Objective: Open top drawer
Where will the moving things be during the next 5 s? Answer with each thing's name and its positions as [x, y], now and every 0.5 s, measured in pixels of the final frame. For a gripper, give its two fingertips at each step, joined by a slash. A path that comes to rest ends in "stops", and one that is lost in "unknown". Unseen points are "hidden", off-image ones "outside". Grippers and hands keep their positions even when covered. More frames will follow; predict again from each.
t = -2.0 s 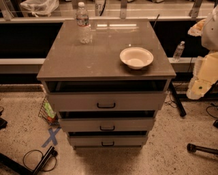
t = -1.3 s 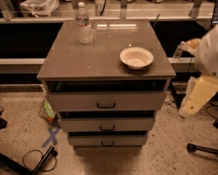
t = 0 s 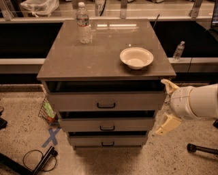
gray top drawer with black handle: [107, 98] [107, 98] [107, 98] [107, 98] [107, 98] [107, 98] [107, 98] [107, 99] [106, 102] [106, 103] [106, 104]
robot gripper with yellow fingers: [162, 81]/[157, 133] [152, 85]/[147, 135] [143, 89]/[139, 136] [140, 89]/[137, 133] [139, 87]/[138, 127] [138, 88]/[136, 125] [133, 90]/[130, 117] [130, 91]/[127, 112] [129, 95]/[127, 112] [128, 97]/[127, 112] [127, 99]/[127, 113]

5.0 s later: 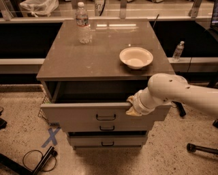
gray top drawer with black handle: [106, 104] [106, 105] [107, 107] [107, 110] [107, 112] stops
robot gripper with yellow fingers: [127, 99]/[127, 113] [128, 101]/[128, 115] [129, 106]/[130, 119] [130, 111]/[132, 124] [133, 117]/[134, 129] [133, 117]/[134, 130] [133, 118]/[134, 130] [134, 108]/[141, 143] [133, 100]/[142, 143] [131, 92]/[141, 138] [128, 87]/[137, 123]

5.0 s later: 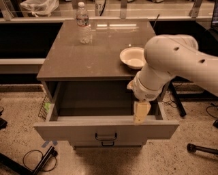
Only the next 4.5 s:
gray top drawer with black handle: [107, 113] [107, 113] [107, 113] [107, 113] [107, 113] [107, 113] [107, 113] [107, 119] [107, 123] [107, 125]
robot gripper with yellow fingers: [128, 87]/[137, 123] [133, 97]/[136, 109] [136, 100]/[137, 104] [137, 101]/[138, 105] [135, 102]/[136, 106] [134, 105]/[135, 109] [135, 115]/[136, 119] [137, 125]/[138, 129] [138, 132]/[141, 136] [140, 137]/[142, 141]

